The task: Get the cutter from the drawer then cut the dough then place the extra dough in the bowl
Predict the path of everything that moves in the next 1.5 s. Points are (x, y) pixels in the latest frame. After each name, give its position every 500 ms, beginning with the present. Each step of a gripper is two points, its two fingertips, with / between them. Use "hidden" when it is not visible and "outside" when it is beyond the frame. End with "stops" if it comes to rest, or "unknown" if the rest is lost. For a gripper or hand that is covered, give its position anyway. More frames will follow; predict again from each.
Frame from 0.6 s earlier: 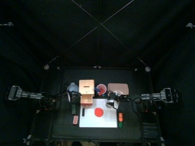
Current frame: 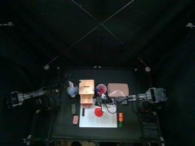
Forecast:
left gripper: (75, 88)/(73, 86) (82, 80)/(82, 78) (84, 79)/(84, 77) (84, 79)/(83, 77)
right gripper: (103, 110)/(103, 98) (92, 113)/(92, 102) (88, 112)/(88, 101) (87, 106)/(87, 98)

